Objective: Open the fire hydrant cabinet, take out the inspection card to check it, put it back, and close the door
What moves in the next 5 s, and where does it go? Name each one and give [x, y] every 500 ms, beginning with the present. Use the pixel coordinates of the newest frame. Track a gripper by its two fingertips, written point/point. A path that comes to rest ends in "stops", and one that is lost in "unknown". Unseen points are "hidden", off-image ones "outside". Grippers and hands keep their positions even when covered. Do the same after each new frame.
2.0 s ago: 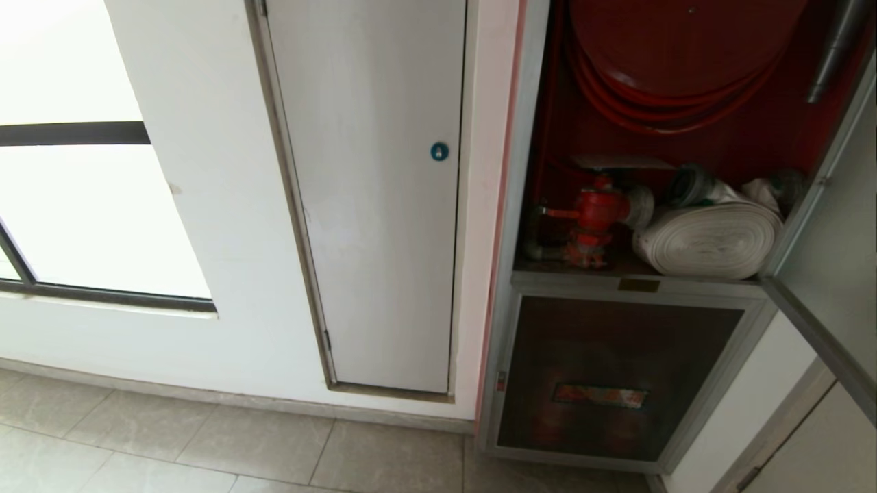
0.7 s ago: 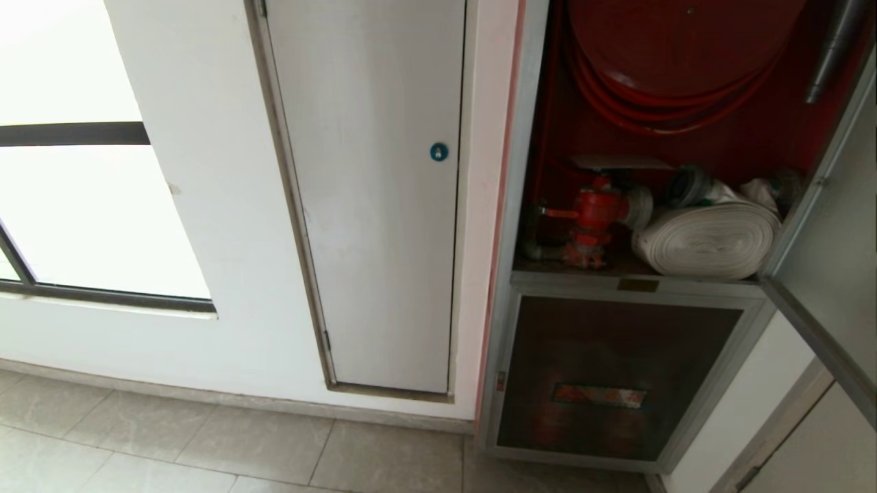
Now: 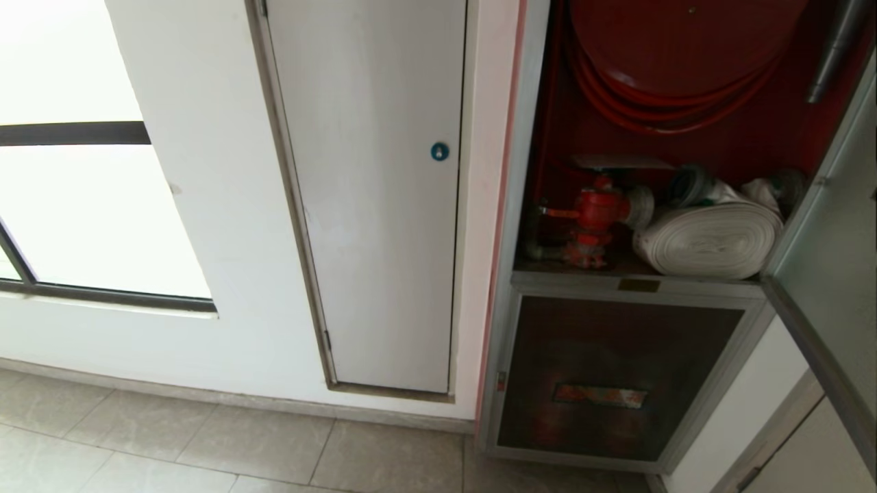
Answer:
aluminium-framed glass cabinet door: [839, 266] [820, 263] [802, 260] [769, 227] [727, 175] [703, 146] [700, 145] [696, 144] stops
black gripper with white-taped tips: outside outside outside outside outside [651, 173]/[653, 166] [674, 200]/[676, 193] [696, 227]/[698, 220] outside outside outside

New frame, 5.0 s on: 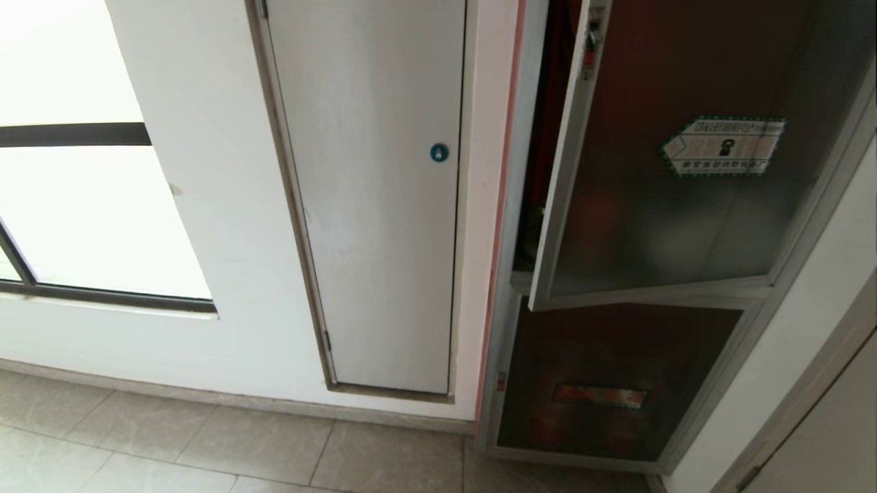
aluminium-framed glass cabinet door: [692, 144] [692, 144] [692, 144] [692, 144] [692, 144] [706, 153] [721, 164] [738, 179] [766, 258] [793, 338] [815, 398]

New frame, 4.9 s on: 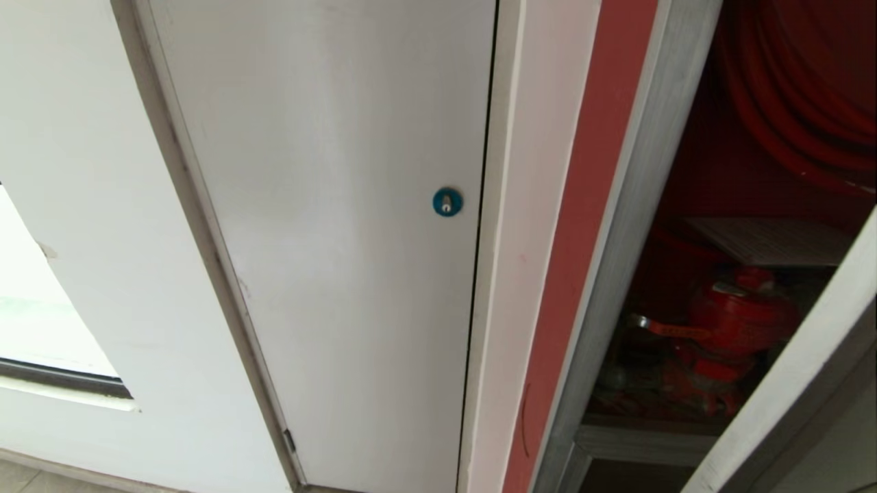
aluminium-framed glass cabinet door: [814, 396] [817, 405] [821, 414] [821, 414] [821, 414] [821, 414] [821, 414] [821, 414] [821, 414] [809, 377] [790, 319]
black gripper with white-taped tips: outside outside outside outside outside outside outside outside [865, 396]/[867, 382] [836, 353]/[840, 339] [784, 298]/[788, 285]

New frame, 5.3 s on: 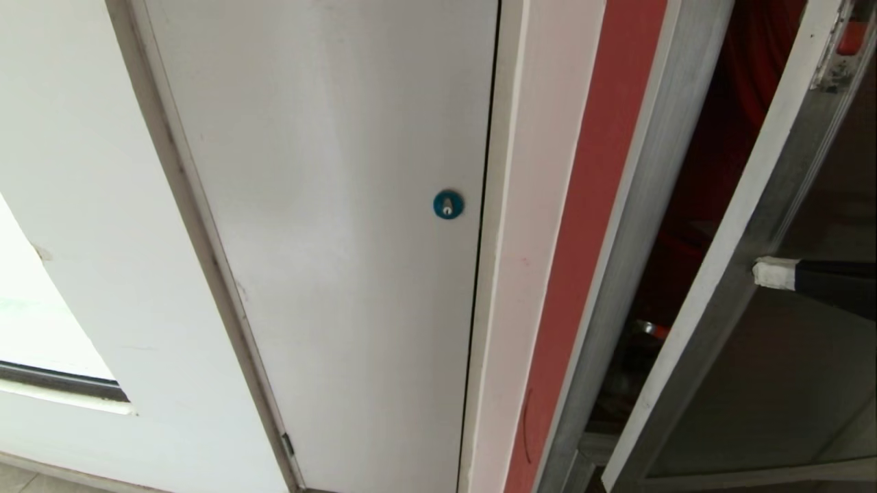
aluminium-framed glass cabinet door: [780, 289] [772, 271] [764, 253] [759, 241] stops
black gripper with white-taped tips: [755, 277]/[758, 264] [730, 256]/[733, 245] [706, 236]/[709, 225] [690, 222]/[692, 212] [691, 222]/[694, 212] [693, 222]/[695, 211] [730, 172]/[733, 161] [822, 48]/[824, 35] outside outside outside

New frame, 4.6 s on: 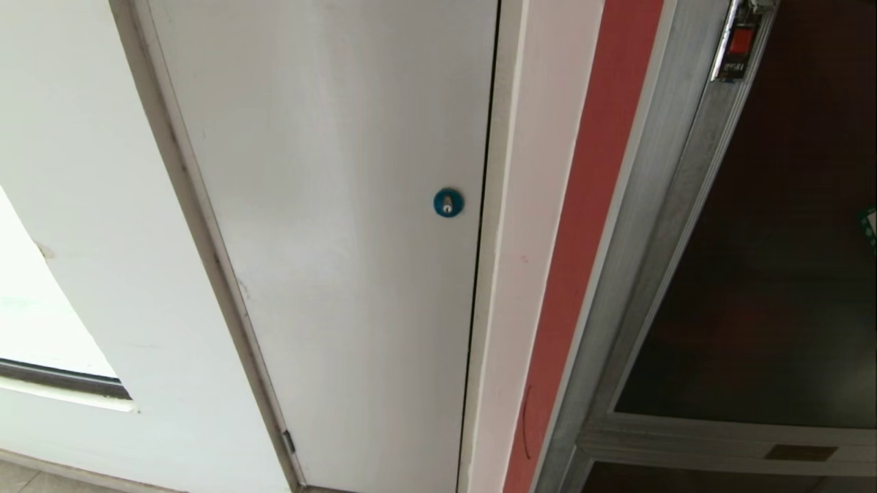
black gripper with white-taped tips: outside outside [743, 14]/[746, 7] [735, 32]/[738, 19] [738, 28]/[741, 16] [730, 50]/[732, 37] [739, 58]/[742, 46] [763, 53]/[767, 40] outside outside [736, 1]/[739, 0]

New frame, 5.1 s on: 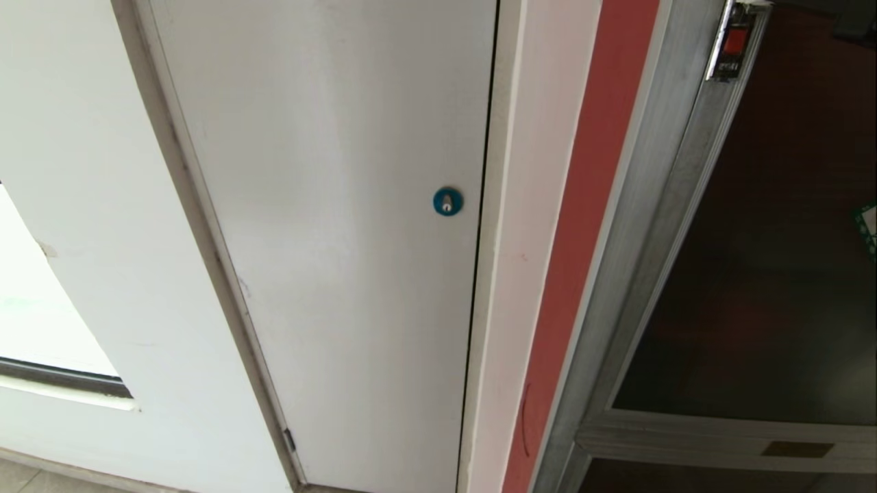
black gripper with white-taped tips: [736, 1]/[739, 0] [732, 18]/[735, 11] [728, 34]/[730, 21] [717, 40]/[720, 28] [715, 42]/[718, 30] [757, 15]/[761, 9] outside outside [743, 7]/[745, 0] [738, 15]/[740, 6] [732, 24]/[735, 11]

